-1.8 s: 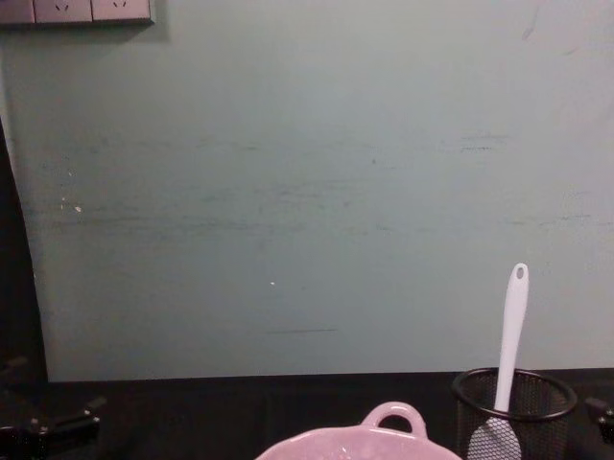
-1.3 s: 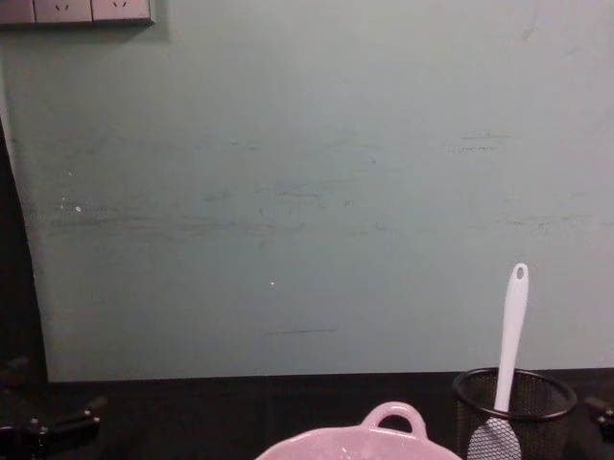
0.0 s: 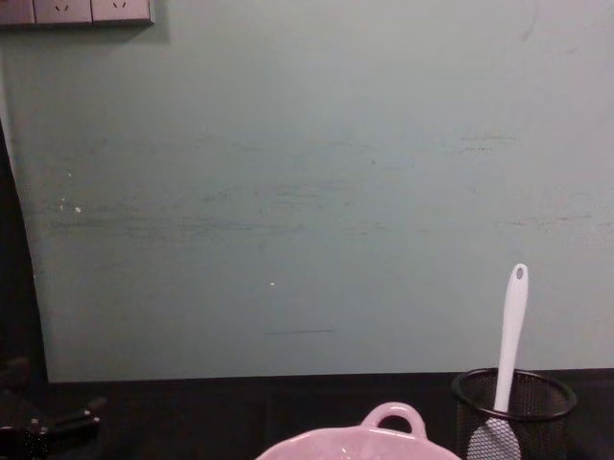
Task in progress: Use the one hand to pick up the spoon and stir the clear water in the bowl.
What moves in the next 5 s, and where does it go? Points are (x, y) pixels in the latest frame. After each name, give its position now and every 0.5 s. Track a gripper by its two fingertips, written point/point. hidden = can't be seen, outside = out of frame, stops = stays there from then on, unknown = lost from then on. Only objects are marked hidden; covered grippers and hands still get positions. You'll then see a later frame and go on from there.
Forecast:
white silicone spatula: (504, 385) (504, 385) (504, 385) (504, 385) (504, 385) (504, 385) (505, 382) (475, 319) (446, 255) (416, 192) (389, 342)
robot's right gripper: outside (541, 295)/(586, 319) (502, 301)/(546, 323) (482, 295)/(526, 318) (486, 296)/(522, 315) (498, 302)/(514, 310) (506, 305)/(512, 308) (517, 219)/(524, 220) (517, 97)/(524, 96) (405, 102)/(413, 99) (381, 275)/(388, 269)

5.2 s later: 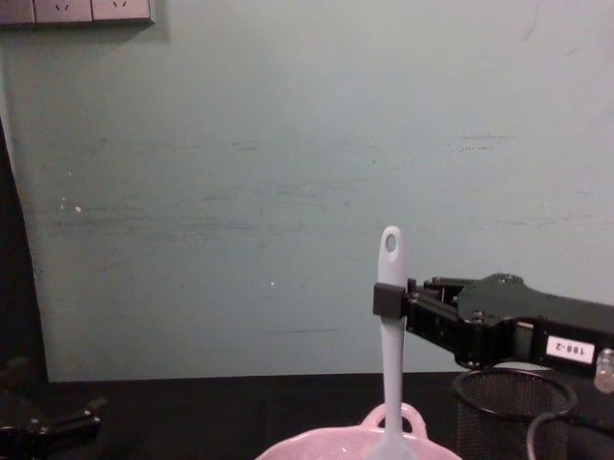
white silicone spatula: (392, 391) (332, 416) (346, 378) (391, 386) (330, 391) (362, 367) (361, 399) (346, 428) (373, 391) (395, 394) (308, 424)
robot's right gripper: (380, 297)/(386, 292) (326, 314)/(332, 310) (322, 291)/(330, 286) (395, 295)/(403, 289) (317, 304)/(326, 300) (338, 281)/(347, 276) (382, 302)/(390, 296) (282, 325)/(291, 320) (337, 291)/(345, 287) (379, 299)/(386, 294) (299, 320)/(307, 316)

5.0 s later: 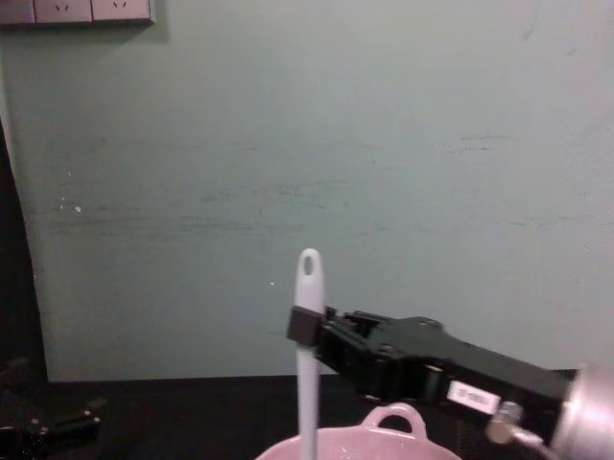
white silicone spatula: (308, 424) (302, 392) (368, 393) (359, 414) (336, 402) (397, 380) (367, 407) (336, 374) (359, 382) (373, 400) (334, 389)
robot's right gripper: (299, 320)/(307, 316) (287, 306)/(296, 302) (370, 301)/(378, 297) (336, 331)/(344, 326) (307, 300)/(316, 297) (388, 287)/(397, 283) (365, 312)/(373, 308) (311, 285)/(319, 282) (382, 277)/(391, 273) (355, 319)/(363, 313) (315, 299)/(325, 294)

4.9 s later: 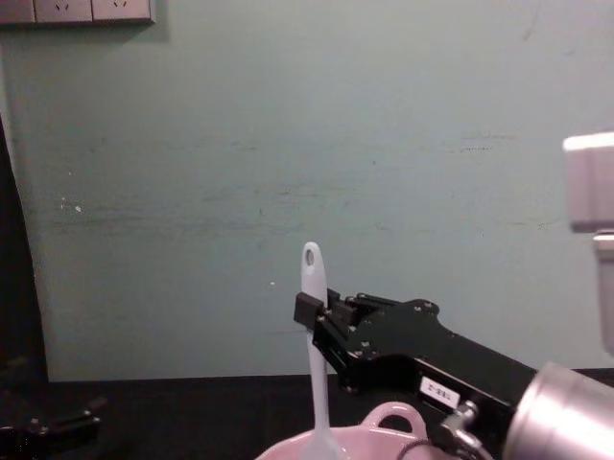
white silicone spatula: (319, 392) (391, 379) (347, 408) (319, 386) (329, 397) (347, 420) (351, 391) (388, 373) (372, 400) (343, 418) (341, 418)
robot's right gripper: (303, 303)/(313, 298) (375, 292)/(384, 287) (334, 321)/(343, 317) (288, 296)/(297, 293) (366, 292)/(375, 288) (348, 325)/(357, 321) (302, 306)/(312, 302) (382, 278)/(391, 274) (363, 314)/(372, 310) (302, 314)/(311, 311) (361, 281)/(370, 279)

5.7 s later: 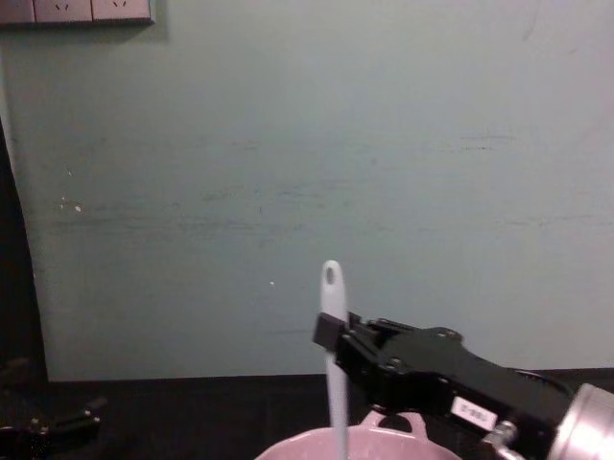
white silicone spatula: (339, 419) (371, 394) (403, 369) (458, 325) (518, 276) (523, 306) (515, 354) (511, 378) (510, 383) stops
robot's right gripper: (323, 325)/(332, 321) (309, 304)/(318, 301) (391, 284)/(400, 281) (447, 195)/(454, 197) (538, 167)/(544, 173) (532, 218)/(538, 222) (517, 273)/(523, 277) (512, 302)/(518, 306) (505, 297)/(519, 305) (494, 289)/(528, 309) (497, 319)/(552, 314)

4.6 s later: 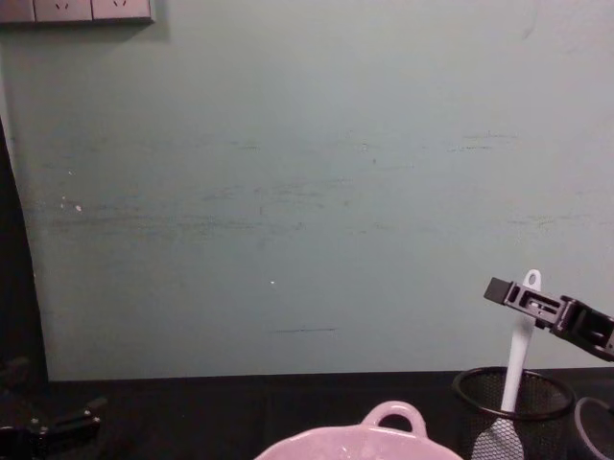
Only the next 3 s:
robot's right gripper: (493, 289)/(529, 309) (499, 320)/(555, 313) (570, 295)/outside outside stops

